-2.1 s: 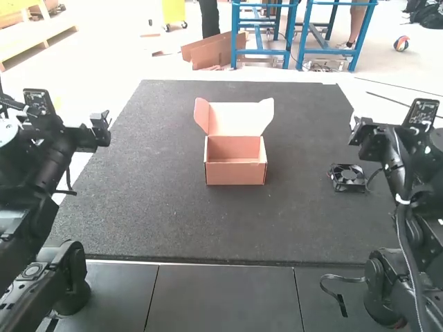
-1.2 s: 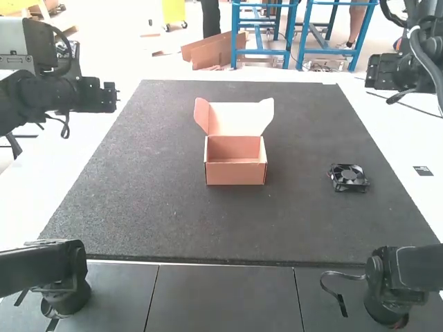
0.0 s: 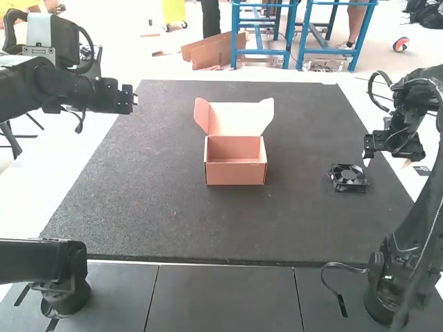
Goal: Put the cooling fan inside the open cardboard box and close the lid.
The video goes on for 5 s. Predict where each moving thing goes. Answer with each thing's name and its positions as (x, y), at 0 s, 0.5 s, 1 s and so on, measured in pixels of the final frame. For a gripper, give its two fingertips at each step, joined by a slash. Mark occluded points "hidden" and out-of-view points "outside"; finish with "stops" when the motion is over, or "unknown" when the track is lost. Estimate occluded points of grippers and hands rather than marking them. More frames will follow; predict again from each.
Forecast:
black cooling fan: (348, 178) (348, 178) (348, 178) (348, 178) (349, 178) (353, 169) (350, 139) (317, 108) (264, 110) (230, 127) (232, 144)
robot's left gripper: (100, 102)/(137, 101) (100, 100)/(137, 99) (100, 99)/(137, 99) (100, 99)/(137, 99) (100, 100)/(137, 99) (100, 101)/(137, 100) (101, 103)/(137, 102) (104, 119)/(139, 119) stops
robot's right gripper: (368, 163)/(400, 164) (363, 172)/(393, 175) (361, 176)/(391, 179) (362, 170)/(391, 173) (360, 177)/(389, 180) (368, 181)/(368, 181) (376, 138)/(376, 138) (328, 113)/(328, 113) (279, 116)/(279, 116) (246, 128)/(246, 128) (248, 146)/(248, 146)

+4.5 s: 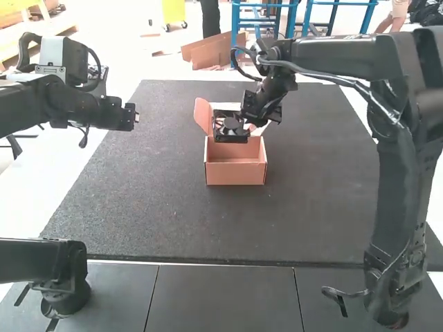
black cooling fan: (230, 127) (232, 144) (233, 162) stops
robot's left gripper: (102, 118)/(138, 119) (102, 116)/(138, 117) (101, 105)/(137, 106) (129, 105)/(161, 107) (147, 105)/(177, 106) (155, 104)/(183, 104) (162, 103)/(189, 104) (170, 105)/(197, 106) (172, 105)/(199, 106) (187, 102)/(214, 103) (185, 109)/(212, 111)
robot's right gripper: (246, 128)/(246, 128) (248, 146)/(248, 146) (232, 136)/(253, 140) (253, 88)/(280, 93) (262, 95)/(288, 94) (263, 98)/(286, 100) (262, 93)/(275, 95) (263, 100)/(271, 102) (267, 102)/(268, 102) (268, 105)/(268, 105) (265, 107)/(265, 107)

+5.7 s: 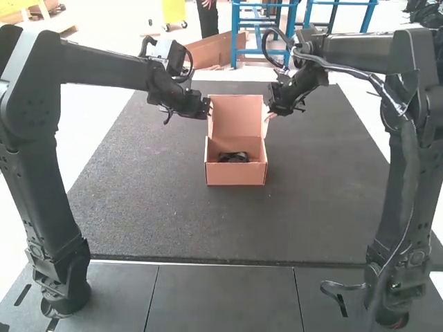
small cardboard box with lid: (236, 140) (235, 142) (235, 147) (235, 151) (236, 153) (236, 154) (236, 155) (236, 160) stops
robot's left gripper: (183, 111)/(210, 114) (181, 115)/(209, 118) (181, 121)/(209, 124) (179, 129)/(207, 133) (169, 113)/(199, 118) (181, 90)/(211, 95) (198, 105)/(226, 111) (198, 121)/(225, 129) (205, 145)/(231, 153) (208, 107)/(236, 114) (190, 46)/(223, 50)
robot's right gripper: (264, 117)/(264, 117) (260, 125)/(260, 125) (263, 133)/(263, 133) (264, 153)/(264, 153) (251, 148)/(276, 148) (279, 97)/(308, 97) (297, 89)/(328, 89) (297, 91)/(328, 91) (296, 95)/(326, 96) (294, 96)/(324, 97) (297, 77)/(328, 79)

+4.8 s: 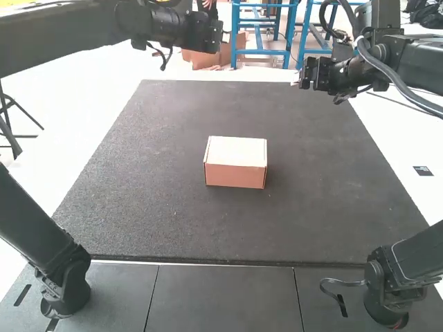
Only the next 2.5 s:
robot's left gripper: (194, 35)/(227, 38) (160, 23)/(198, 24) (113, 80)/(152, 84) (87, 116)/(128, 118) (104, 142)/(140, 143) (108, 154)/(143, 153)
robot's right gripper: (294, 82)/(323, 85) (303, 79)/(335, 81) (325, 99)/(361, 100) (337, 130)/(377, 130) (334, 150)/(372, 148) (332, 160)/(369, 159)

